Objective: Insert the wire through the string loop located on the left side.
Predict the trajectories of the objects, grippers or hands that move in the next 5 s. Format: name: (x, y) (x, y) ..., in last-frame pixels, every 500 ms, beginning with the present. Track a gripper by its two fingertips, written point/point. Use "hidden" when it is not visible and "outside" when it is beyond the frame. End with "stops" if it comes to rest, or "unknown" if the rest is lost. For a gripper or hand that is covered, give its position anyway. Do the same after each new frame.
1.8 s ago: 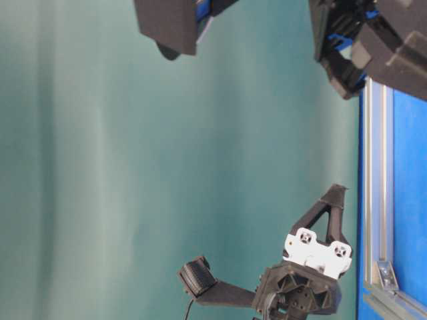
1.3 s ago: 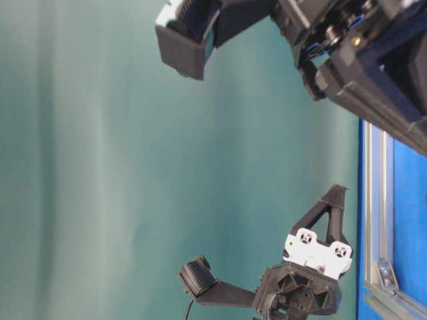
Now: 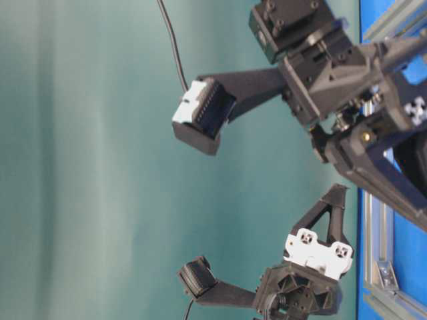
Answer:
left gripper: (337, 184)/(345, 187) (337, 184)/(345, 187) (337, 184)/(345, 187) (337, 184)/(345, 187) (337, 184)/(345, 187) (337, 184)/(345, 187) (337, 184)/(345, 187) (337, 184)/(345, 187) (338, 195)/(347, 198) outside outside

